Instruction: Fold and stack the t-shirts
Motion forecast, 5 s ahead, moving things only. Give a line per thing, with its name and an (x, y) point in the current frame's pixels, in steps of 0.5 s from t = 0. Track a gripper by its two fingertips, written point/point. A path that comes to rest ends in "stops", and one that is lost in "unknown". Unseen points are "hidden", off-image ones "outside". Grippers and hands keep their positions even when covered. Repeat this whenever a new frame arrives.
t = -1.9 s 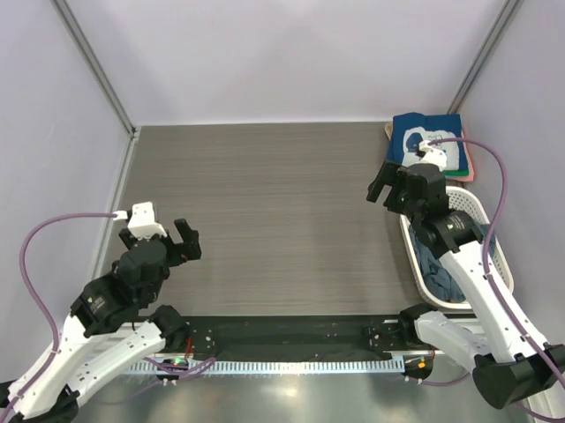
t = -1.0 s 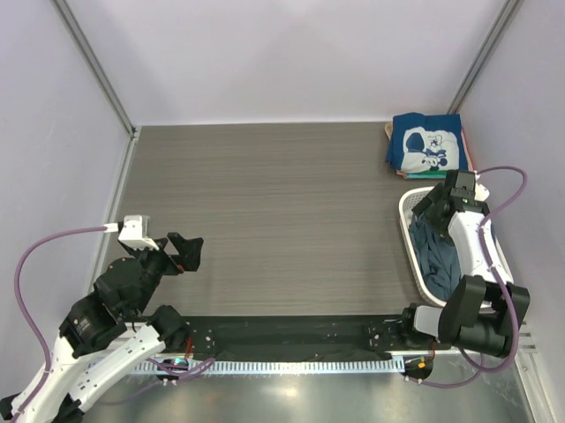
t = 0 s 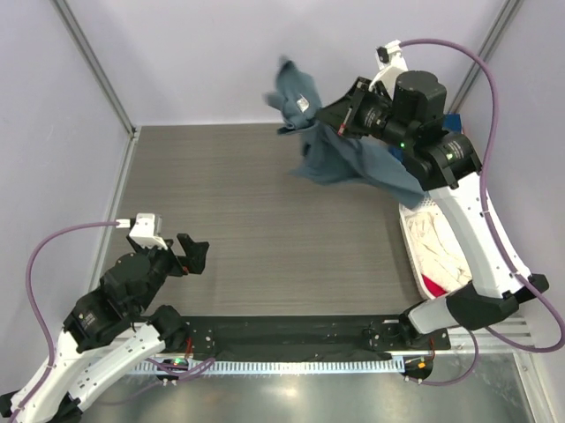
slate blue t-shirt: (343, 148) (256, 231) (258, 235) (258, 235) (258, 235) (258, 233) (260, 230) (280, 220) (289, 213) (293, 211) (273, 181)
robot's left gripper: (176, 240)/(208, 241) (173, 240)/(206, 241) (171, 240)/(204, 240) (164, 241)/(198, 238) (146, 244)/(179, 235) (140, 246)/(173, 236) (139, 246)/(173, 236) (165, 233)/(199, 224) (204, 219)/(230, 208) (229, 204)/(230, 204) (205, 139)/(211, 137)
robot's right gripper: (322, 113)/(322, 113) (339, 200)/(364, 208) (336, 219)/(360, 226) (262, 263)/(286, 256) (209, 314)/(230, 297) (221, 309)/(231, 301) (259, 297)/(259, 297) (360, 248)/(360, 248) (333, 215)/(333, 215) (337, 204)/(337, 204) (367, 180)/(367, 180)

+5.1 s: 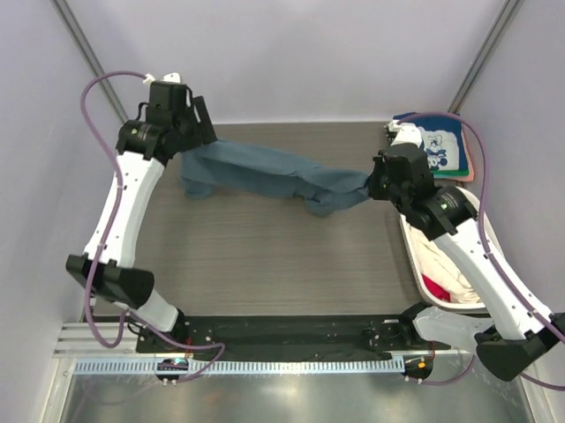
slate blue t-shirt: (269, 175) (279, 199) (278, 204) (278, 204) (277, 204) (273, 201) (277, 201) (270, 238) (269, 220) (254, 216) (254, 216)
robot's left gripper: (188, 143)/(213, 136) (172, 232)/(198, 218) (196, 208)/(209, 197) (202, 201)/(213, 192) (207, 189)/(209, 187) (191, 165)/(191, 165) (132, 170)/(132, 170) (105, 151)/(105, 151) (162, 195)/(185, 177) (168, 213)/(190, 196) (173, 248)/(191, 228)
robot's right gripper: (371, 179)/(371, 179) (367, 207)/(367, 207) (353, 213)/(353, 213) (347, 212)/(347, 212) (347, 213)/(347, 213) (352, 207)/(352, 207) (422, 187)/(422, 187) (459, 117)/(459, 117) (342, 155)/(369, 158) (330, 162)/(357, 166) (306, 247)/(332, 247)

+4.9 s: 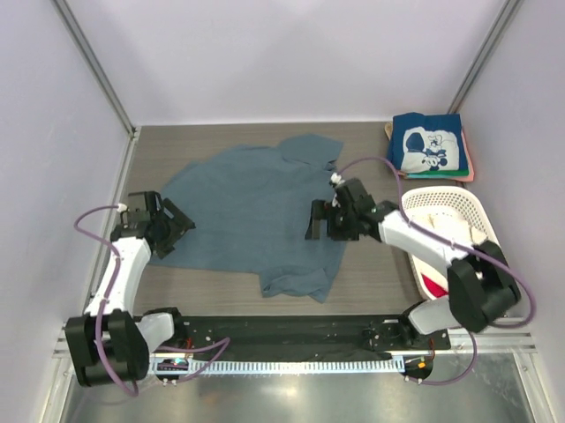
slate blue t-shirt: (254, 216) (254, 216) (254, 204) (260, 179) (260, 176) (261, 176) (264, 182) (264, 183) stops
robot's left gripper: (174, 246)/(192, 226) (176, 257)/(192, 236) (179, 227)/(194, 208) (190, 192)/(206, 174) (173, 217)/(196, 201) (173, 234)/(198, 220) stops
robot's right gripper: (307, 237)/(333, 238) (311, 250)/(338, 251) (315, 195)/(340, 200) (319, 168)/(343, 171) (288, 211)/(314, 208) (298, 217)/(313, 215) (303, 259)/(316, 255) (308, 227)/(329, 226) (309, 229)/(325, 228) (320, 262)/(335, 260) (325, 251)/(345, 252)

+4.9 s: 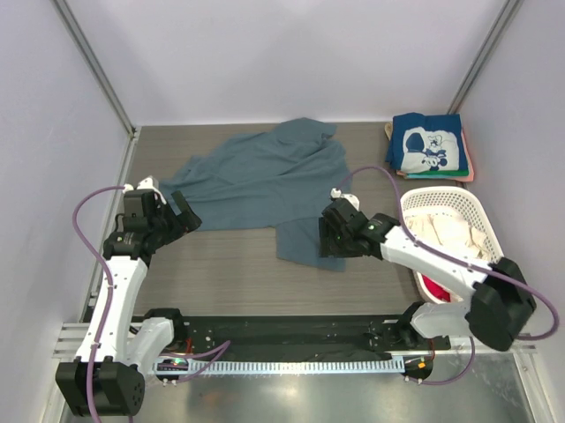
slate blue t-shirt: (265, 188) (265, 188) (265, 188) (265, 188) (265, 188) (265, 189) (268, 193) (271, 197) (277, 207) (277, 205) (278, 200)
robot's left gripper: (175, 233)/(199, 220) (162, 237)/(187, 221) (155, 252)/(174, 229) (151, 251)/(163, 228) (154, 236)/(162, 220) (160, 223)/(160, 223) (156, 219)/(156, 219) (157, 227)/(157, 227) (161, 242)/(161, 242) (168, 234)/(168, 234) (173, 217)/(173, 217)
robot's right gripper: (322, 252)/(342, 252) (329, 261)/(348, 262) (330, 264)/(331, 264) (329, 264)/(329, 264) (329, 264)/(329, 264) (330, 265)/(330, 265) (336, 262)/(336, 262) (349, 257)/(349, 257) (367, 261)/(367, 261) (355, 225)/(355, 225) (363, 195)/(363, 195)

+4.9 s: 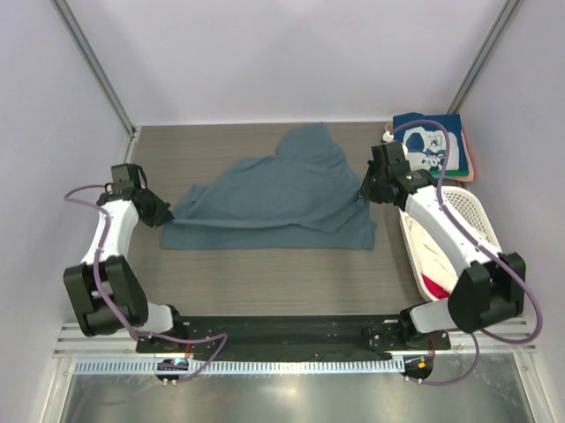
robot's left gripper: (172, 218)/(172, 218) (169, 204)/(178, 194) (193, 191)/(201, 186) (193, 179)/(193, 179) (140, 167)/(155, 154) (172, 181)/(182, 172) (175, 188)/(187, 179) (180, 185)/(183, 182) (167, 152)/(169, 150) (165, 163)/(178, 148) (168, 162)/(181, 147)
robot's right gripper: (362, 195)/(362, 195) (353, 191)/(363, 195) (346, 195)/(362, 201) (344, 196)/(359, 202) (343, 196)/(357, 202) (340, 196)/(354, 201) (340, 197)/(354, 202) (340, 196)/(353, 201) (339, 199)/(352, 204) (322, 137)/(336, 142) (315, 129)/(329, 134)

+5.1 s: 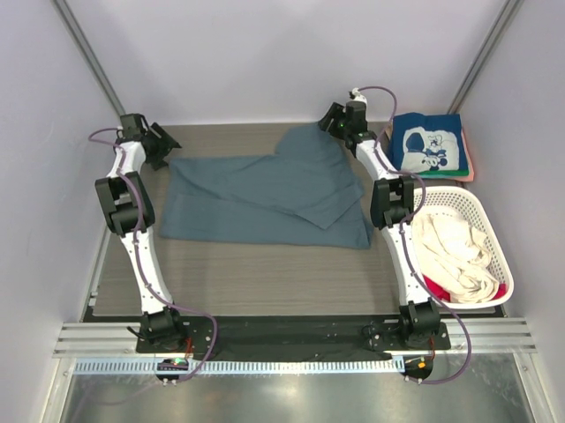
slate blue t-shirt: (270, 194) (270, 194) (270, 194) (270, 194) (270, 194) (269, 197) (268, 203) (267, 209) (268, 214) stops
robot's left gripper: (169, 162)/(181, 147) (170, 163)/(181, 147) (171, 164)/(182, 149) (177, 164)/(181, 159) (183, 162)/(183, 162) (187, 161)/(187, 161) (181, 165)/(181, 165) (173, 175)/(173, 175) (171, 184)/(173, 181) (150, 179)/(164, 165) (199, 191)/(213, 182)
robot's right gripper: (319, 124)/(332, 129) (321, 119)/(332, 125) (312, 129)/(313, 129) (314, 130)/(314, 130) (318, 131)/(318, 131) (321, 121)/(321, 121) (334, 152)/(334, 152) (347, 169)/(347, 169) (358, 196)/(359, 196) (352, 204)/(368, 210) (316, 218)/(333, 227)

